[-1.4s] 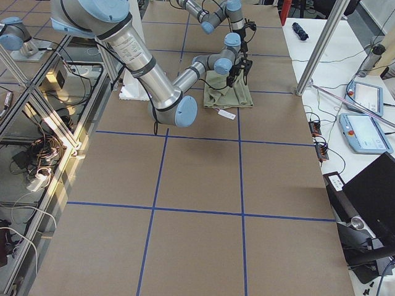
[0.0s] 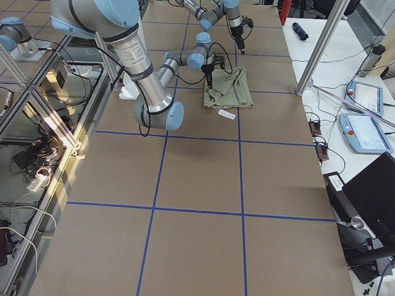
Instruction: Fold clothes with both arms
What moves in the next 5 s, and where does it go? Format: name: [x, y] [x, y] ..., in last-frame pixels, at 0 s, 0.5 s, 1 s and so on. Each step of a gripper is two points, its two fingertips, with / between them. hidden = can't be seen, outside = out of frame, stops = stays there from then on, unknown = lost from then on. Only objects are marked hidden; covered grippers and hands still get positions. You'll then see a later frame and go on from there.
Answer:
robot's right gripper: [210, 84]/[211, 89] [210, 85]/[211, 90] [210, 87]/[211, 90] [211, 89]/[211, 89] [216, 89]/[216, 89] [220, 90]/[220, 91] [213, 86]/[214, 90] [211, 86]/[213, 91] [212, 90]/[212, 90] [216, 89]/[216, 89] [228, 90]/[228, 91]

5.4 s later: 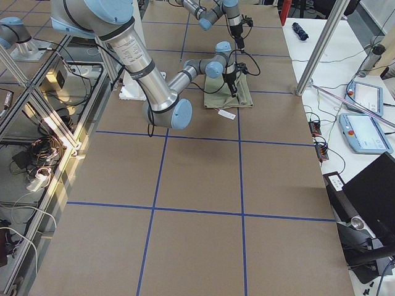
robot's left gripper: [239, 49]/[243, 54] [239, 49]/[243, 54] [239, 49]/[242, 54] [243, 42]/[244, 47] [246, 20]/[244, 26] [240, 2]/[236, 9] outside/[233, 6] outside/[229, 3] outside/[223, 2] stops
robot's right gripper: [234, 97]/[234, 97] [238, 99]/[238, 100] [239, 96]/[242, 102] [246, 96]/[250, 106] [255, 119]/[261, 132] [253, 160]/[261, 177] [235, 191]/[243, 211] [230, 197]/[235, 219] [226, 195]/[228, 218] [219, 199]/[220, 222] [222, 200]/[221, 223]

